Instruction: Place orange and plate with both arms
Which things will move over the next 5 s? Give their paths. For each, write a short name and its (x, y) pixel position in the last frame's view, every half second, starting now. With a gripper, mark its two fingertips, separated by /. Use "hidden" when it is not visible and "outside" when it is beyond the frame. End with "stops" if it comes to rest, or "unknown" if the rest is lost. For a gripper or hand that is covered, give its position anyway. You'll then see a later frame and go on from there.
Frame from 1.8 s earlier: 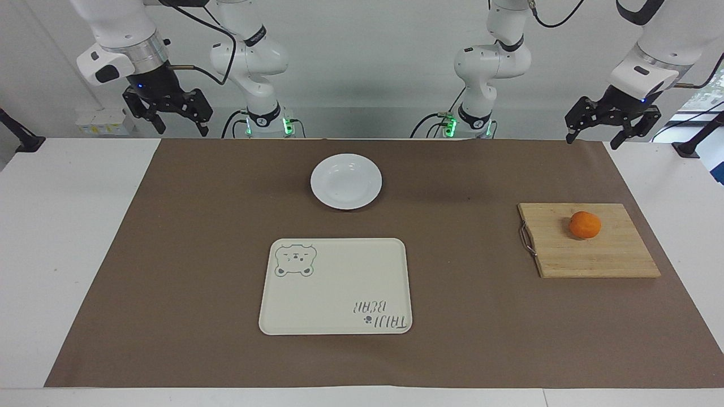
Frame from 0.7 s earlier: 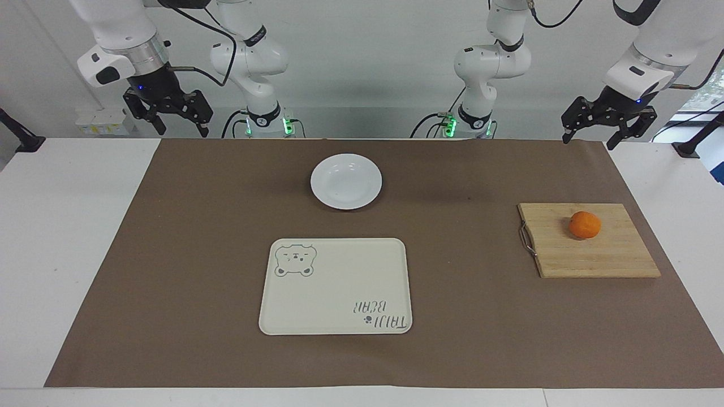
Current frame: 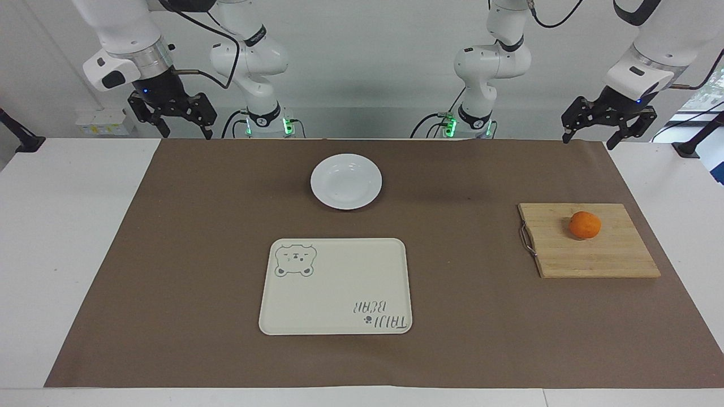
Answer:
orange: (585, 225) (585, 225) (585, 225) (585, 225) (585, 225) (584, 225) (580, 225) (559, 227) (462, 211) (398, 188) (360, 175)
robot's left gripper: (568, 140)/(609, 146) (568, 141)/(609, 146) (577, 158)/(617, 163) (584, 188)/(621, 194) (578, 218)/(611, 222) (572, 222)/(603, 226) (571, 226)/(595, 229) (546, 225)/(572, 233) (455, 207)/(476, 222) (387, 183)/(406, 197) (345, 169)/(363, 182)
robot's right gripper: (168, 135)/(208, 137) (182, 138)/(220, 138) (199, 140)/(235, 134) (214, 152)/(248, 143) (236, 168)/(266, 159) (264, 182)/(289, 173) (283, 184)/(307, 175) stops

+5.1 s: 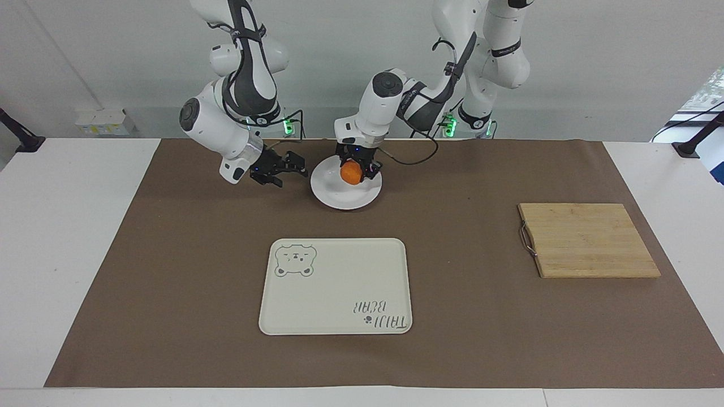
orange: (352, 172) (350, 177) (332, 181) (338, 170) (340, 169) (341, 168) (342, 167) (368, 182) (373, 196) (376, 191) (367, 207)
white plate: (346, 181) (346, 181) (346, 181) (346, 181) (346, 181) (346, 181) (346, 181) (353, 185) (356, 189) (358, 191) (348, 209)
robot's left gripper: (342, 168)/(360, 181) (339, 173)/(357, 186) (336, 168)/(358, 184) (380, 173)/(410, 188) (450, 181)/(486, 191) (502, 167)/(543, 174) (544, 137)/(589, 144) (554, 136)/(599, 143) (547, 143)/(589, 147) stops
robot's right gripper: (282, 184)/(306, 175) (282, 188)/(305, 180) (285, 190)/(309, 182) (299, 192)/(322, 184) (306, 190)/(329, 183) (310, 185)/(331, 178) (320, 183)/(325, 182) (325, 184)/(327, 184) (328, 188)/(330, 188) (330, 194)/(333, 193) (316, 210)/(318, 209)

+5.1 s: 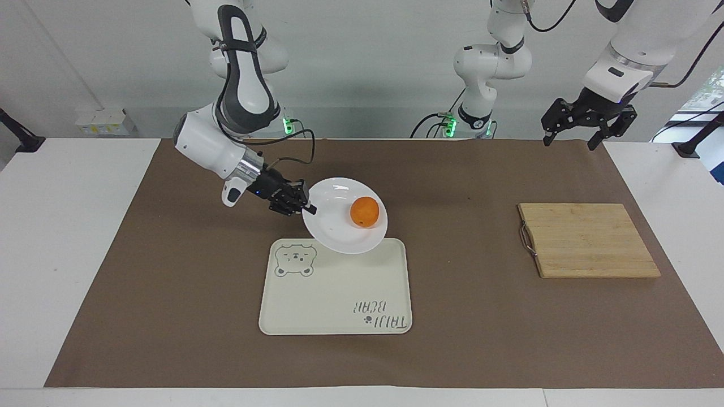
orange: (364, 211) (366, 247) (364, 254) (364, 264) (364, 267) stops
white plate: (345, 215) (344, 247) (345, 262) (345, 269) stops
robot's right gripper: (313, 213)/(315, 212) (310, 243)/(312, 242) (314, 260)/(315, 259) (314, 268)/(315, 267) (314, 270)/(315, 269) (310, 272)/(315, 269) (287, 275)/(309, 262) (246, 264)/(278, 253) (223, 228)/(257, 231) (179, 192)/(209, 202) (161, 154)/(196, 160)

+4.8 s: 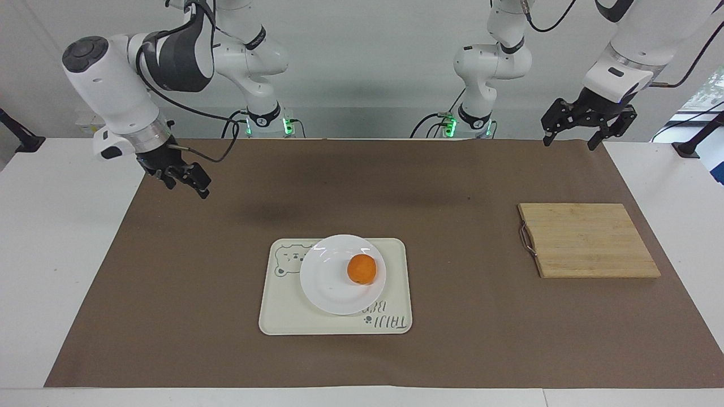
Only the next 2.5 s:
robot's right gripper: (167, 174)/(200, 181) (147, 125)/(187, 130) (150, 124)/(190, 128) stops

